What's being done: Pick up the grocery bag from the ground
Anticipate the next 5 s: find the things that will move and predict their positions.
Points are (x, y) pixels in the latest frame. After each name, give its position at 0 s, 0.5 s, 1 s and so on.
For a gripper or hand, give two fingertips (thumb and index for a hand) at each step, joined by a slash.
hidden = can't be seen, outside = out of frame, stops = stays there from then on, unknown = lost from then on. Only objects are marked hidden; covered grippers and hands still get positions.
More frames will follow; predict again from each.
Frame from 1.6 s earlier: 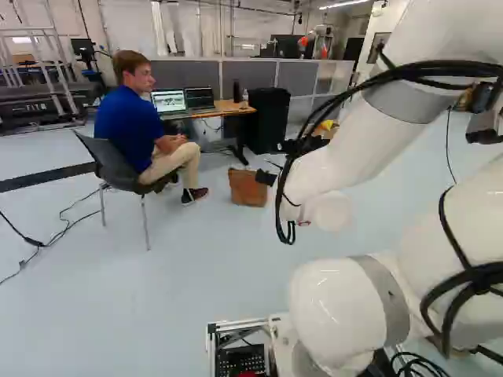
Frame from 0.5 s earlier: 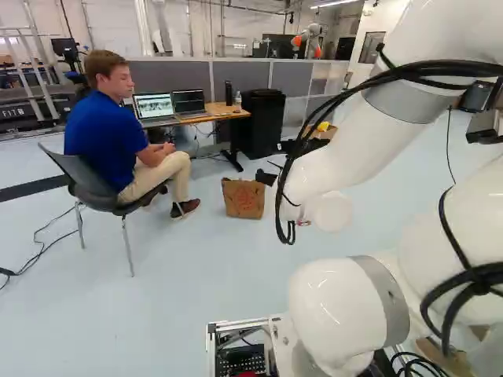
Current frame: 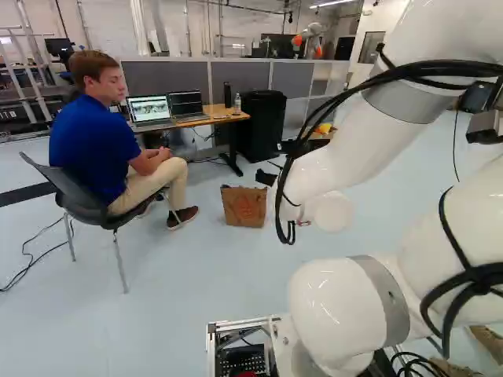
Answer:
brown paper grocery bag: (244, 206) (245, 217) (245, 228) (246, 239) (247, 247) stops
hand on the left: (163, 149)/(170, 155) (158, 157)/(165, 163) (152, 164)/(160, 170) (147, 171)/(155, 178) (144, 177)/(152, 184) stops
hand on the right: (167, 148)/(171, 152) (162, 156)/(166, 160) (157, 163)/(161, 168) (152, 170)/(156, 175) (148, 176)/(152, 181) stops
robot's right gripper: (259, 172)/(293, 170) (259, 172)/(293, 170) (259, 172)/(293, 170) (259, 172)/(293, 170) (258, 169)/(291, 167) (256, 162)/(287, 161) (249, 163)/(278, 161) (243, 175)/(269, 173) (241, 188)/(267, 186) (241, 199)/(266, 197) (242, 213)/(263, 202)

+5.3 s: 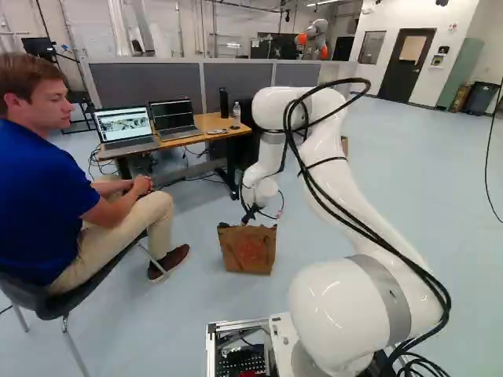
brown paper grocery bag: (248, 249) (248, 249) (248, 249) (248, 249) (249, 248) (250, 247) (250, 243) (250, 236) (251, 228) (252, 219) (252, 209)
robot's right gripper: (245, 222)/(259, 204) (246, 232)/(257, 212) (246, 240)/(256, 220) (246, 248)/(255, 228) (246, 249)/(254, 234) (250, 243)/(250, 242) (250, 240)/(250, 239) (250, 232)/(251, 231) (251, 224)/(251, 223) (251, 215)/(252, 214) (252, 206)/(252, 205)

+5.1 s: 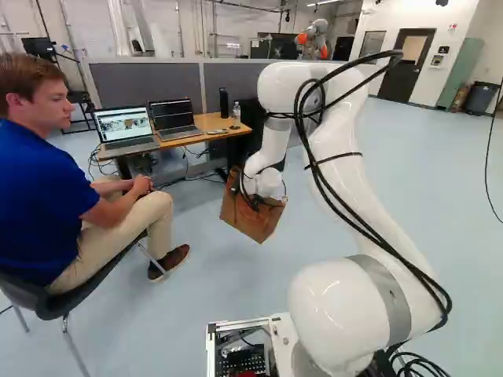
brown paper grocery bag: (252, 207) (253, 196) (254, 192) (255, 187) (257, 181) (260, 175) (263, 169) (267, 165) stops
robot's right gripper: (252, 204)/(252, 203) (252, 193)/(253, 193) (253, 186)/(253, 185) (254, 185)/(254, 184) (256, 181)/(256, 180) (260, 175)/(261, 175) (265, 171)/(266, 170) (270, 169)/(271, 169) (273, 169)/(274, 169) stops

